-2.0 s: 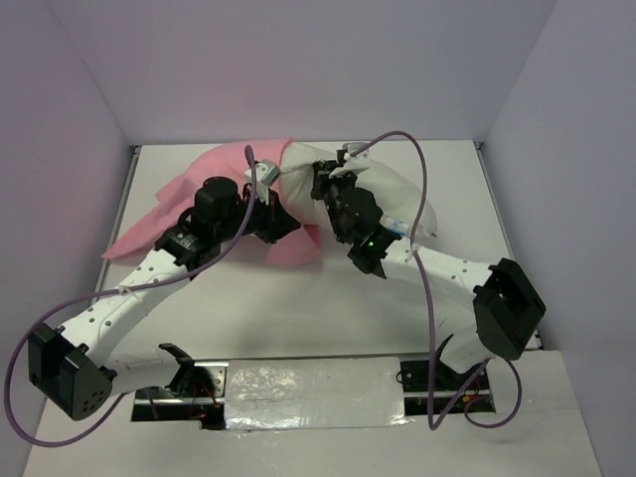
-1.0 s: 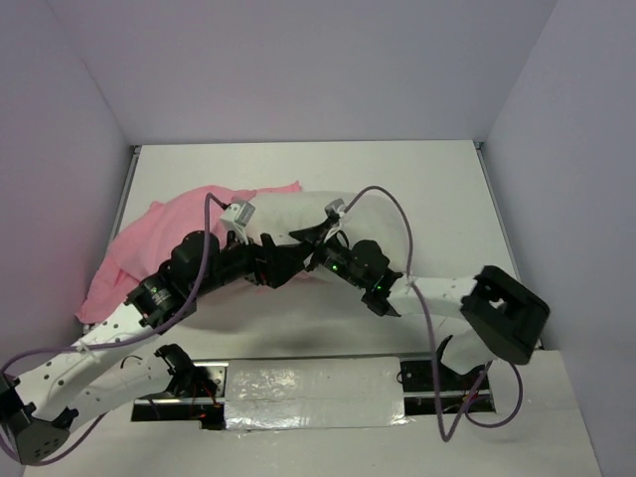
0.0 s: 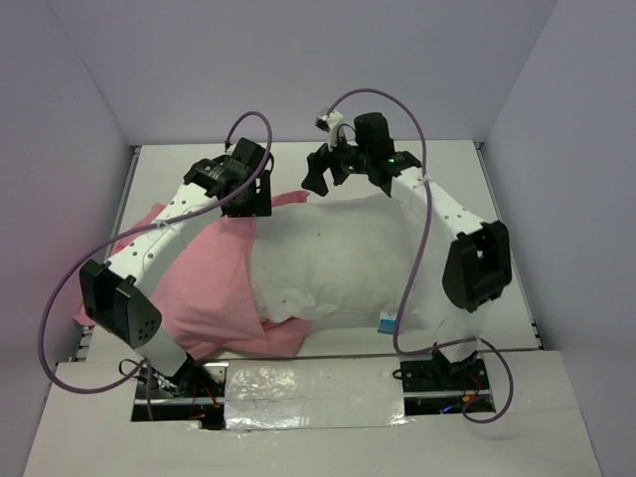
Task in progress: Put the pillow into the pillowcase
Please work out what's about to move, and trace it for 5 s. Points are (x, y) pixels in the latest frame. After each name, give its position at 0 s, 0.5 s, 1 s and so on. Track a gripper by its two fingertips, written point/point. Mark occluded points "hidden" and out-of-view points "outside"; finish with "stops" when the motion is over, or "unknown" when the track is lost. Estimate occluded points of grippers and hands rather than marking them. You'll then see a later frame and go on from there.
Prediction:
white pillow: (313, 260) (313, 263) (318, 256) (320, 244) (320, 240) (309, 234) (301, 214) (309, 205) (316, 208) (316, 199) (311, 186)
pink pillowcase: (199, 283) (197, 284) (204, 246) (210, 221) (213, 221) (215, 211) (248, 165) (282, 137) (288, 143) (285, 146) (275, 156)
robot's left gripper: (226, 214)/(261, 213) (248, 220)/(248, 220) (293, 192)/(293, 192) (298, 188)/(298, 188) (300, 175)/(300, 175) (296, 171)/(296, 171) (326, 159)/(326, 159) (332, 200)/(332, 200) (313, 199)/(344, 199) (231, 246)/(259, 236) (232, 220)/(259, 209)
robot's right gripper: (302, 186)/(320, 166) (301, 224)/(303, 214) (297, 216)/(297, 216) (301, 194)/(314, 186) (322, 218)/(338, 186) (303, 221)/(303, 221) (293, 166)/(293, 166) (307, 186)/(307, 186) (316, 184)/(316, 184) (322, 156)/(322, 156) (319, 143)/(319, 143)

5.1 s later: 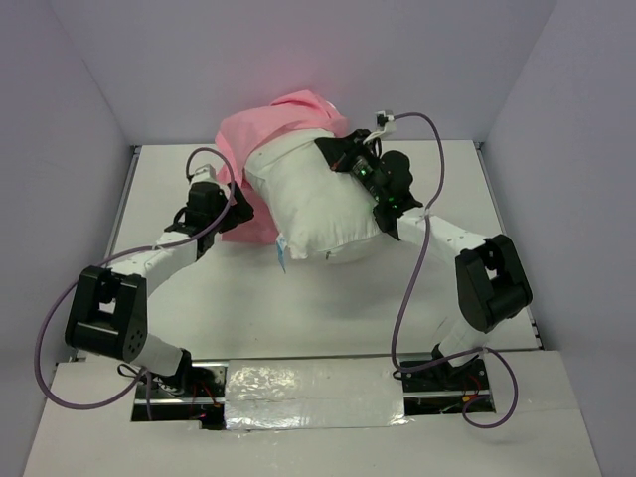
white pillow: (310, 184) (310, 181) (309, 179) (280, 174) (276, 168) (283, 162) (319, 215) (332, 225) stops
pink pillowcase: (273, 157) (273, 155) (276, 154) (218, 162) (214, 158) (234, 150) (243, 189) (244, 203) stops
robot's left gripper: (225, 219)/(252, 208) (227, 203)/(255, 201) (258, 204)/(258, 204) (290, 201)/(290, 201) (293, 204)/(293, 204) (287, 248)/(287, 248) (311, 263)/(334, 269) (272, 202)/(304, 200) (302, 145)/(331, 156) (302, 156)/(323, 170) (314, 162)/(314, 162)
robot's right gripper: (318, 137)/(318, 137) (320, 130)/(320, 130) (319, 128)/(319, 128) (305, 110)/(305, 110) (353, 94)/(353, 94) (360, 94)/(360, 94) (317, 172)/(340, 166) (361, 166)/(392, 164) (358, 180)/(380, 178) (358, 179)/(379, 176) (353, 192)/(356, 191)

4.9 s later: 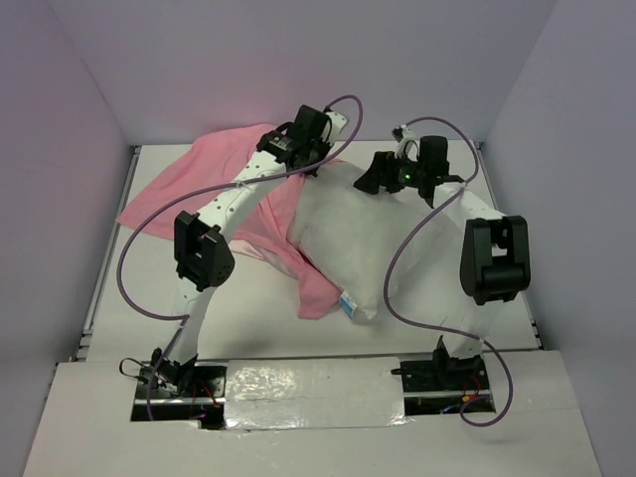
white pillow: (333, 225) (326, 228) (285, 215) (303, 229) (302, 229) (282, 220) (266, 219) (250, 219) (235, 221) (266, 264) (275, 255)
pink pillowcase: (244, 204) (244, 199) (225, 184) (235, 209) (236, 208) (231, 197) (209, 201) (186, 205) (166, 212) (212, 270) (224, 251)
robot's left gripper: (312, 165)/(312, 165) (334, 158)/(334, 158) (355, 184)/(355, 184) (306, 194)/(306, 194) (312, 184)/(312, 184) (324, 196)/(324, 196) (354, 195)/(354, 195) (356, 208)/(356, 208) (357, 222)/(357, 222) (348, 209)/(348, 209) (375, 215)/(389, 219)
robot's right gripper: (354, 185)/(372, 182) (334, 186)/(334, 186) (318, 168)/(318, 168) (350, 172)/(369, 177) (381, 243)/(403, 250) (337, 254)/(337, 254) (326, 206)/(326, 206) (329, 203)/(329, 203) (338, 211)/(338, 211) (352, 234)/(352, 234) (344, 251)/(345, 251)

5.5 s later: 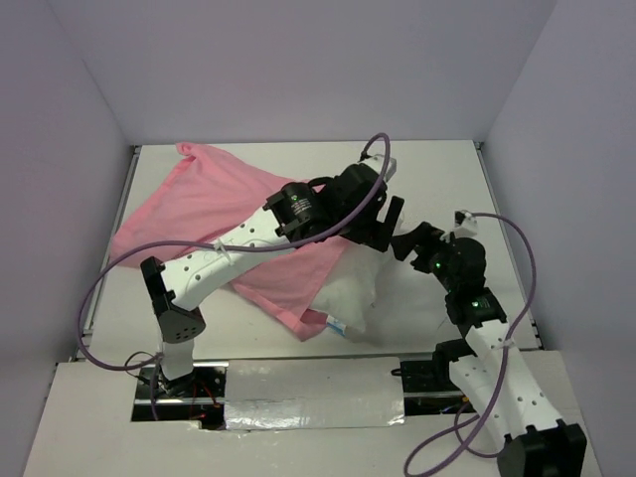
white pillow: (283, 245) (281, 247) (276, 243) (280, 202) (280, 197) (280, 197) (275, 197) (318, 191) (322, 189) (306, 189) (291, 181)
pink pillowcase: (237, 231) (239, 232) (239, 230) (250, 220) (251, 219) (250, 219) (249, 219) (299, 200) (309, 192) (299, 190) (297, 189)
robot's left gripper: (353, 223)/(389, 237) (341, 250)/(371, 267) (341, 258)/(341, 258) (300, 162)/(300, 162) (296, 166)/(296, 166) (294, 166)/(294, 166) (285, 168)/(285, 168) (276, 168)/(314, 172) (370, 179)/(404, 206) (339, 233)/(342, 234) (323, 222)/(323, 222)
robot's right gripper: (390, 238)/(412, 247) (405, 249)/(429, 262) (405, 249)/(429, 261) (362, 240)/(382, 246) (346, 211)/(363, 215) (339, 205)/(356, 209) (329, 198)/(329, 198) (385, 188)/(385, 188) (380, 197)/(380, 197) (382, 210)/(382, 210) (386, 221)/(386, 221)

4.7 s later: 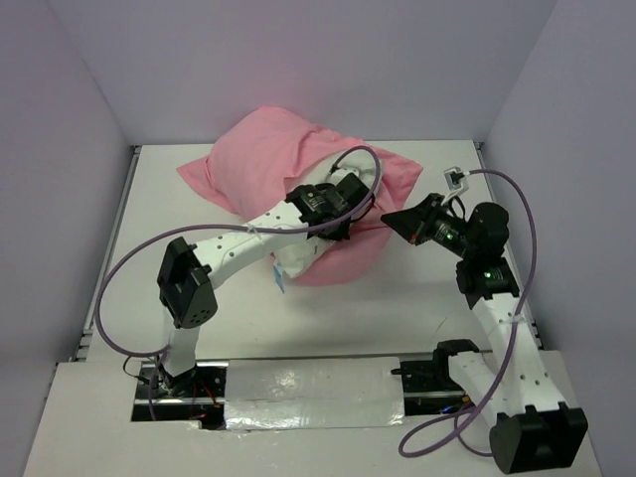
white pillow: (300, 189) (286, 177) (291, 182) (295, 187) (297, 187) (298, 176) (298, 176) (297, 175) (295, 173) (301, 176) (305, 174)
robot's left gripper: (333, 231)/(333, 231) (310, 200)/(310, 200) (297, 162)/(297, 162) (321, 224)/(349, 232) (328, 224)/(352, 230) (328, 203)/(341, 205) (328, 203)/(339, 205) (329, 201)/(339, 202) (326, 200)/(333, 201) (338, 204)/(346, 203) (353, 196)/(356, 195)
robot's right gripper: (382, 215)/(382, 215) (393, 224)/(393, 224) (402, 218)/(402, 218) (393, 222)/(398, 222) (366, 235)/(378, 232) (342, 237)/(354, 238) (335, 226)/(348, 227) (328, 217)/(338, 219) (341, 218)/(341, 218) (361, 204)/(361, 204) (350, 232)/(350, 232)

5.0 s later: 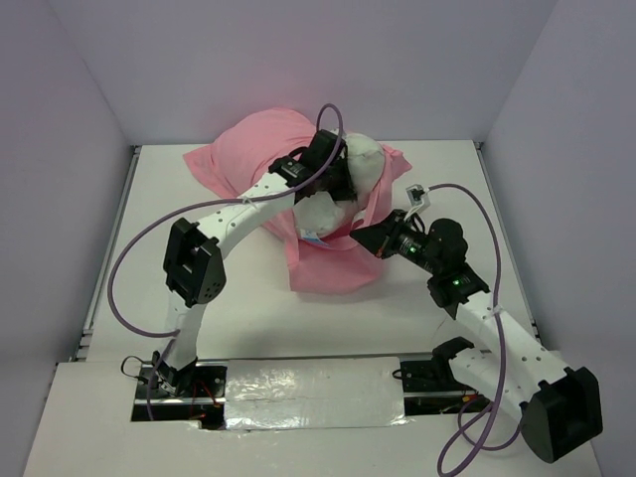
white pillow: (305, 174) (308, 173) (311, 172) (317, 182) (329, 197) (322, 188) (317, 183) (311, 182) (303, 182) (307, 192) (314, 208)
pink pillowcase: (300, 195) (305, 200) (302, 195) (304, 199) (316, 213) (316, 211) (315, 207) (309, 206) (298, 205) (298, 210) (308, 225)
robot's left gripper: (353, 195)/(356, 195) (355, 200)/(362, 198) (351, 185)/(381, 185) (357, 199)/(380, 206) (325, 209)/(344, 218) (349, 215)/(349, 215) (353, 197)/(353, 197) (343, 198)/(343, 198) (328, 207)/(328, 207) (326, 206)/(338, 201) (314, 196)/(343, 195)
robot's right gripper: (350, 232)/(350, 232) (350, 207)/(350, 207) (370, 209)/(370, 209) (371, 212)/(371, 212) (370, 210)/(370, 210) (371, 214)/(371, 214) (365, 220)/(365, 220) (348, 250)/(348, 250) (320, 228)/(320, 228) (354, 221)/(354, 221) (370, 228)/(370, 228)

